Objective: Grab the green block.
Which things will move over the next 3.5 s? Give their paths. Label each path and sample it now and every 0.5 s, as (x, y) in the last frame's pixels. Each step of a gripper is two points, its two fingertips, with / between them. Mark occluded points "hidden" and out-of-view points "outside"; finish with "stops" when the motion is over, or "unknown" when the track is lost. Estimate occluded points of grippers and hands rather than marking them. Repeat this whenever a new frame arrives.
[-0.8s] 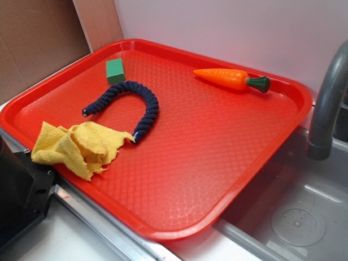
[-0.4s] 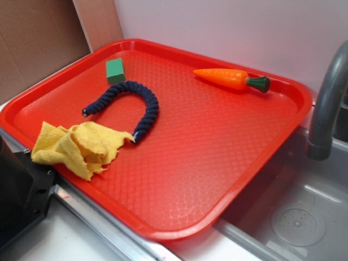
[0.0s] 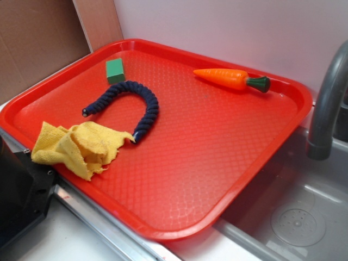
green block: (115, 72) (115, 72) (115, 72) (115, 72) (116, 71) (117, 71) (122, 46) (103, 22)
robot's right gripper: (0, 8)/(38, 6) (35, 39)/(78, 24) (71, 64)/(108, 50) (96, 80)/(128, 66) (104, 83)/(132, 72) (106, 82)/(129, 74) (115, 57)/(142, 58) (98, 32)/(125, 33)

